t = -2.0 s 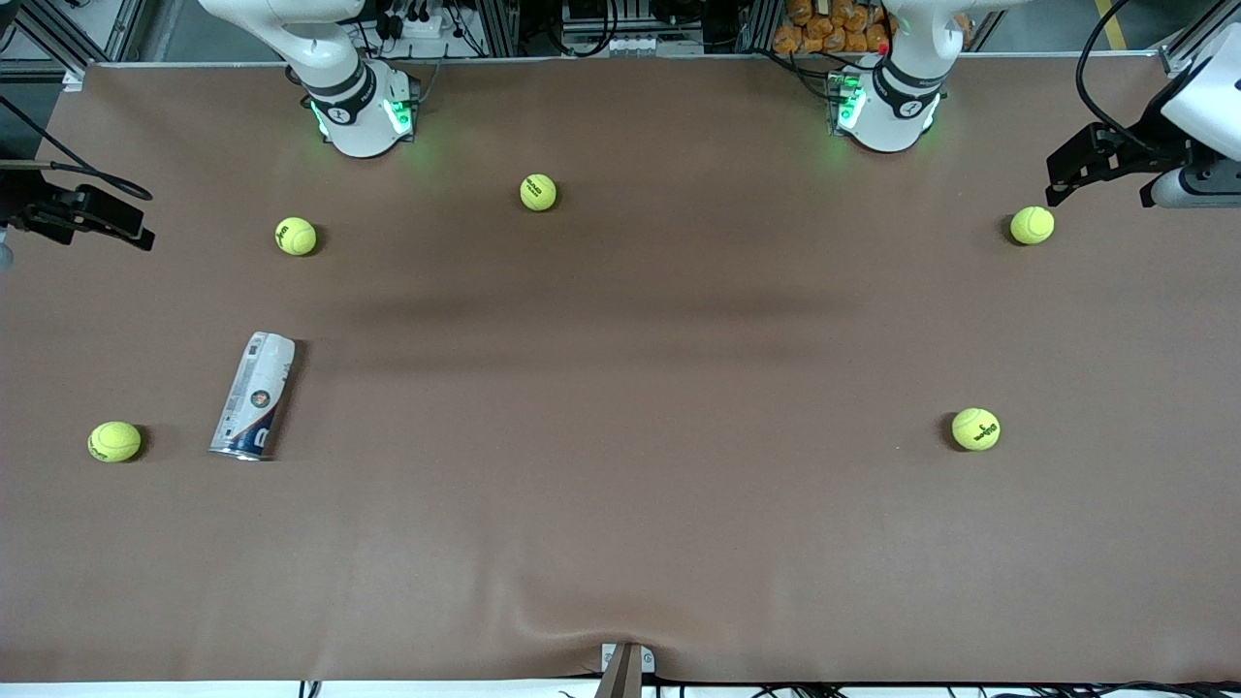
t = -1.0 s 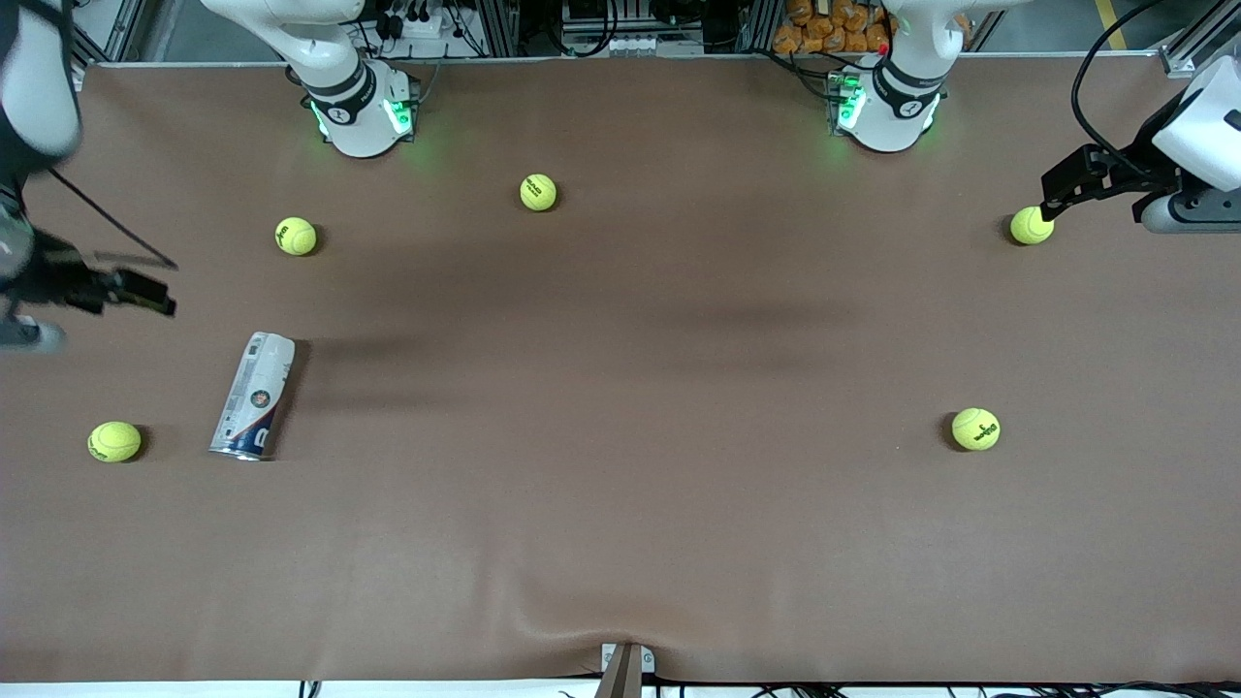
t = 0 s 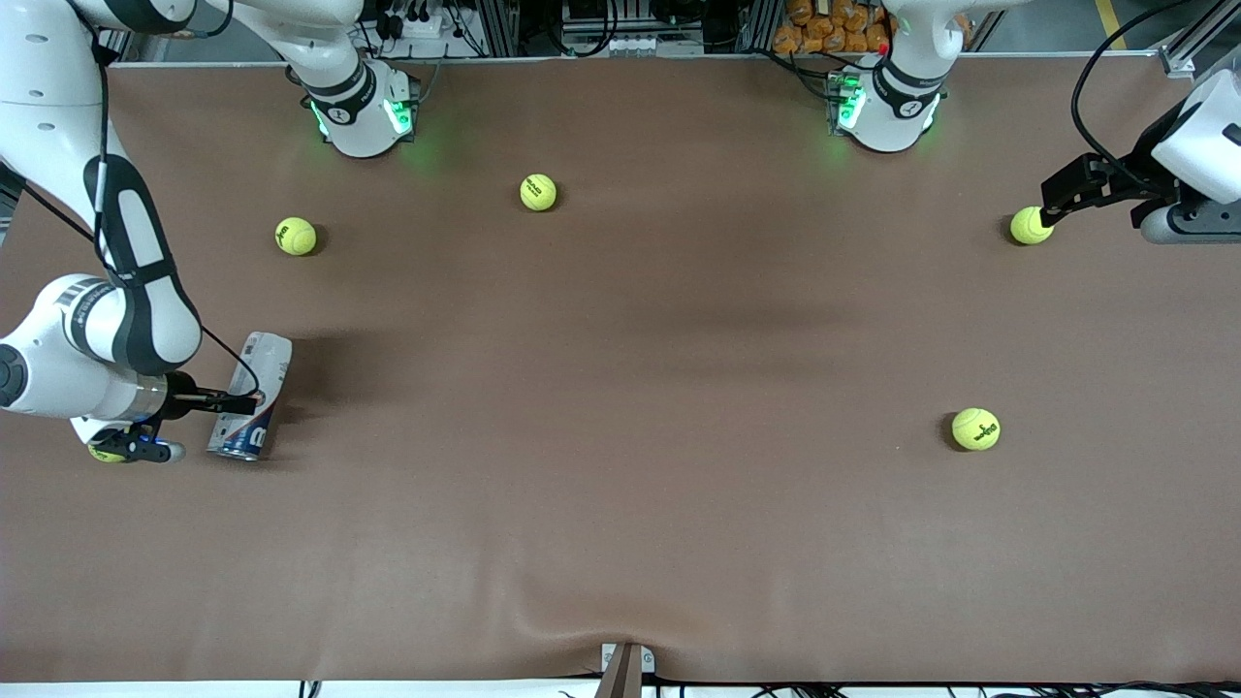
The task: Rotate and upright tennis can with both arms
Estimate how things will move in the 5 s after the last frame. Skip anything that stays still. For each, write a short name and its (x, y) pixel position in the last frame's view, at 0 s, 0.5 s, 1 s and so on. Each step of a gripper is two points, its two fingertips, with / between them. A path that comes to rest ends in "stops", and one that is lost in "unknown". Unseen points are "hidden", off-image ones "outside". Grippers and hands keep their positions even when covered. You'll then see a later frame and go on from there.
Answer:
clear tennis can with white and blue label: (252, 396) (256, 396) (259, 397) (268, 399) (329, 406) (399, 414) (472, 419) (560, 411) (604, 404) (626, 407) (628, 414)
robot's left gripper: (1046, 221)/(1129, 221) (1037, 236)/(1117, 236) (1027, 251)/(1105, 251) (1024, 254)/(1102, 254) (1022, 256)/(1100, 257) (1021, 259)/(1099, 259) (1018, 261)/(1095, 261) (1012, 268)/(1088, 269) (1008, 275)/(1082, 276) (1007, 277)/(1082, 278) (987, 288)/(1057, 291)
robot's right gripper: (205, 398)/(251, 405) (216, 399)/(260, 407) (235, 399)/(278, 407) (257, 399)/(288, 405) (256, 406)/(282, 406) (265, 425)/(299, 411) (471, 429)/(498, 402) (566, 434)/(578, 405) (611, 430)/(612, 399) (629, 426)/(628, 384) (630, 430)/(638, 388)

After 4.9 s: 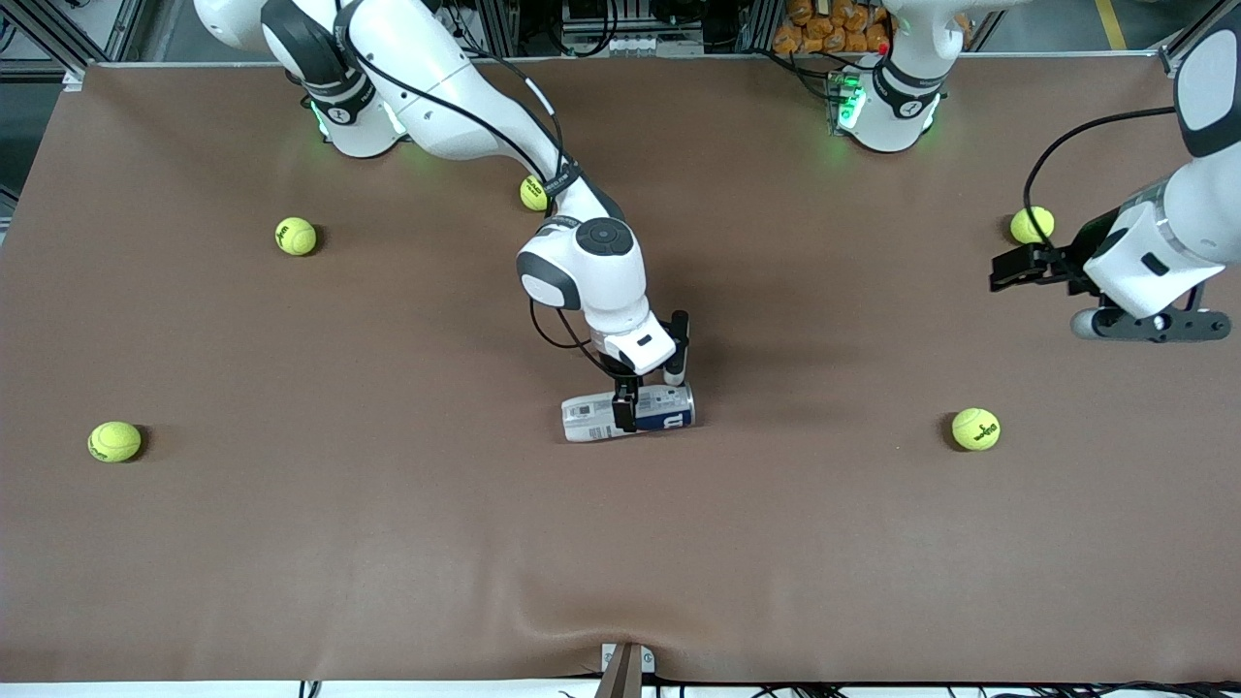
clear tennis can with white and blue label: (628, 413) (630, 422) (630, 417) (630, 417) (630, 417) (630, 417) (630, 417) (630, 417) (632, 428) (636, 427) (636, 389)
robot's left gripper: (995, 285)/(1067, 287) (926, 332)/(981, 335) (865, 384)/(903, 378) (819, 415)/(841, 397) (773, 419)/(790, 396) (738, 428)/(748, 406) (708, 424)/(712, 409) (680, 420)/(682, 411) (675, 433)/(676, 432) (679, 434)/(680, 433) (671, 401)/(672, 400)
robot's right gripper: (631, 430)/(636, 388) (630, 426)/(651, 384) (567, 445)/(607, 403) (427, 476)/(488, 449) (226, 412)/(299, 400) (69, 308)/(145, 306) outside/(68, 238) outside/(77, 239) outside/(76, 240) (2, 246)/(83, 248) (26, 253)/(113, 252)

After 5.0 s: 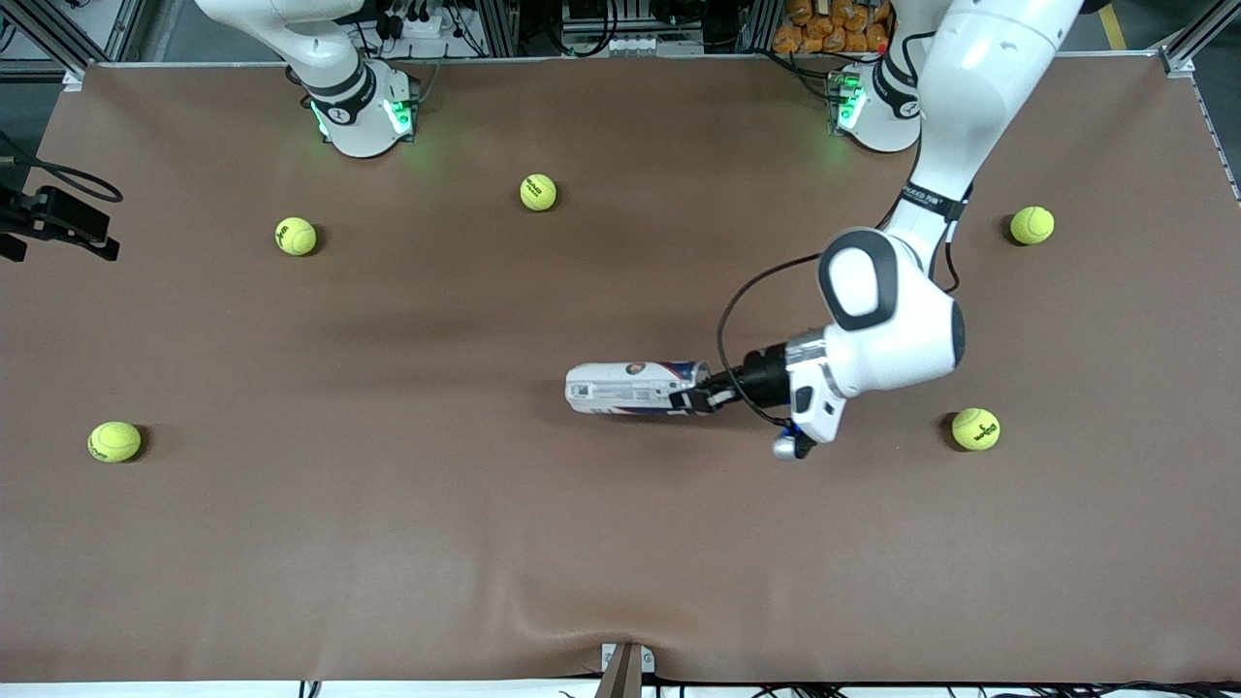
clear tennis can with white and blue label: (636, 388) (629, 367) (628, 350) (630, 336) (633, 322) stops
robot's left gripper: (670, 400)/(671, 399) (631, 374)/(634, 373) (632, 329)/(635, 329) (630, 322)/(635, 321) (601, 329)/(650, 317) (620, 326)/(682, 306) (748, 338)/(814, 309) (912, 319)/(988, 293) (1018, 275)/(1103, 272) (1027, 237)/(1110, 234) (1053, 237)/(1137, 233)
robot's right gripper: (26, 253)/(112, 252) (7, 249)/(92, 251) outside/(76, 240) outside/(76, 233) (14, 237)/(93, 240) stops

